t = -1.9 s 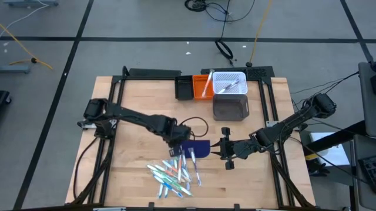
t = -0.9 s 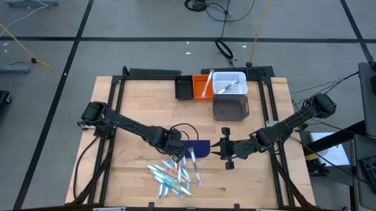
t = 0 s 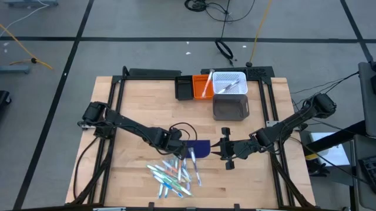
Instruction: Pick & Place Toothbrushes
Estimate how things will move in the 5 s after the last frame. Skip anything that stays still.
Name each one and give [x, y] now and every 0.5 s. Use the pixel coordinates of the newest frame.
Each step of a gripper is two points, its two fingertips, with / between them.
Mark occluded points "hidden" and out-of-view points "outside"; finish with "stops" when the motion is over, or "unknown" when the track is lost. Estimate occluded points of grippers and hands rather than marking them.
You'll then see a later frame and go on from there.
green wrapped toothbrush: [176, 162] [177, 159] [180, 147] [184, 141] [188, 137] [193, 134] [199, 128] [212, 116] [223, 107] stops
robot's left gripper: [174, 145]/[180, 149] [176, 145]/[178, 146] [179, 139]/[179, 139] [190, 133]/[190, 133] [194, 131]/[194, 131] [194, 131]/[194, 131] [193, 127]/[194, 130] [193, 126]/[194, 128] [193, 125]/[194, 127] [193, 122]/[194, 124] [193, 122]/[194, 124]
robot's right gripper: [211, 152]/[211, 148] [211, 152]/[211, 147] [209, 151]/[209, 146] [198, 141]/[198, 136] [194, 135]/[194, 130] [194, 132]/[194, 132] [197, 130]/[197, 130] [213, 113]/[213, 113] [230, 99]/[230, 99] stops

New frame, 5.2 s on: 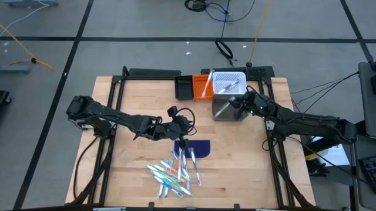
orange wrapped toothbrush: [180, 165] [180, 165] [180, 165] [180, 165] [180, 165] [181, 160] [186, 145] [196, 127] [202, 120] [204, 119] [206, 116]
green wrapped toothbrush: [163, 173] [163, 173] [163, 173] [163, 173] [163, 173] [159, 172] [152, 170] stops
robot's left gripper: [193, 122]/[194, 124] [192, 122]/[193, 124] [184, 137]/[185, 139] [178, 150]/[180, 153] [176, 157]/[181, 163] [177, 161]/[180, 163] [185, 147]/[185, 147] [199, 127]/[199, 127] [202, 120]/[202, 121] [204, 121]/[204, 121] [207, 121]/[207, 121]
robot's right gripper: [229, 100]/[232, 97] [231, 95]/[238, 90] [225, 110]/[228, 103] [223, 120]/[225, 112] [223, 121]/[225, 113] [223, 121]/[225, 113] [223, 121]/[225, 113] [219, 125]/[219, 116] [211, 123]/[211, 114] [206, 120]/[206, 114] [206, 115]/[206, 115]

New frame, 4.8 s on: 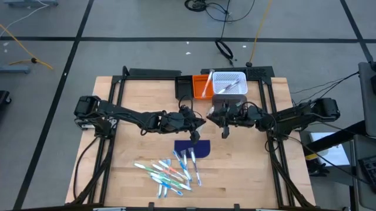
orange wrapped toothbrush: [205, 118] [208, 113] [211, 100] [209, 90] [204, 87] [204, 86] [203, 84] [203, 84] [203, 82] stops
robot's left gripper: [206, 121]/[206, 121] [206, 119]/[206, 120] [197, 119]/[198, 120] [196, 119]/[197, 121] stops
robot's right gripper: [206, 116]/[206, 114] [206, 115]/[206, 115] [209, 98]/[209, 98] [210, 87]/[210, 87] [206, 81]/[206, 81] [207, 77]/[207, 77] [206, 77]/[206, 77] [204, 77]/[204, 77] [202, 79]/[202, 79] [203, 79]/[203, 79] [204, 80]/[206, 77]

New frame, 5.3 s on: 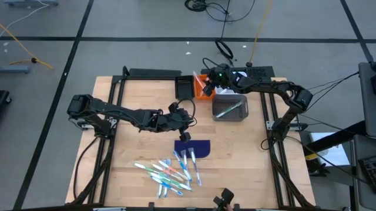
purple wrapped toothbrush: [196, 167] [196, 167] [196, 167] [196, 167] [195, 167] [194, 168] [195, 166] [195, 165] [196, 165] [196, 165] [196, 159]
robot's left gripper: [193, 119]/[194, 121] [183, 121]/[184, 123] [182, 125]/[183, 127] [182, 133]/[183, 135] [181, 137]/[182, 139] stops
robot's right gripper: [203, 81]/[207, 77] [198, 107]/[199, 102] [203, 151]/[202, 146] [202, 172]/[201, 166] [198, 179]/[198, 174] [195, 178]/[196, 175] [195, 170]/[195, 170] [201, 162]/[201, 162] [203, 171]/[204, 167] [197, 175]/[198, 168] [198, 170]/[198, 170]

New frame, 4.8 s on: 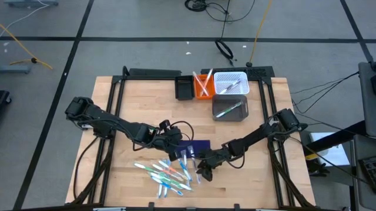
purple wrapped toothbrush: [195, 165] [198, 151] [202, 137] [205, 119] [205, 116] [206, 113] [208, 106] [208, 103] [207, 104] [206, 102] [206, 91]
robot's left gripper: [182, 138]/[183, 140] [182, 138]/[183, 140] [186, 129]/[187, 131] [195, 111]/[196, 113] [203, 108]/[204, 110] [204, 107]/[205, 110] [205, 103]/[206, 107] [206, 101]/[207, 107] [210, 100]/[212, 105] [210, 99]/[210, 100] [207, 87]/[207, 87]
robot's right gripper: [197, 173]/[198, 168] [197, 168]/[197, 168] [204, 142]/[204, 142] [206, 126]/[206, 126] [207, 122]/[207, 122] [207, 116]/[207, 116] [209, 109]/[209, 109] [207, 109]/[207, 109] [206, 111]/[206, 111] [206, 112]/[206, 112] [209, 126]/[210, 120]

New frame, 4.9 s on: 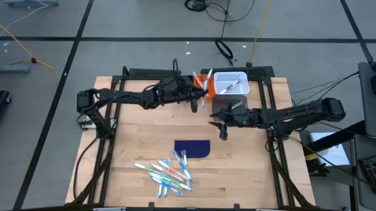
purple wrapped toothbrush: [204, 95] [213, 74] [225, 71] [229, 74] [229, 80] [230, 84] stops
robot's left gripper: [208, 91]/[208, 91] [217, 77]/[217, 77] [230, 69]/[231, 69] [228, 75]/[228, 76] [227, 76]/[228, 78] [223, 77]/[226, 82] [197, 98]/[198, 103] [178, 126]/[179, 131] [167, 158]/[167, 163] [167, 164]/[167, 169] [166, 164]/[166, 169]
robot's right gripper: [209, 122]/[210, 116] [211, 133]/[211, 128] [213, 138]/[213, 132] stops

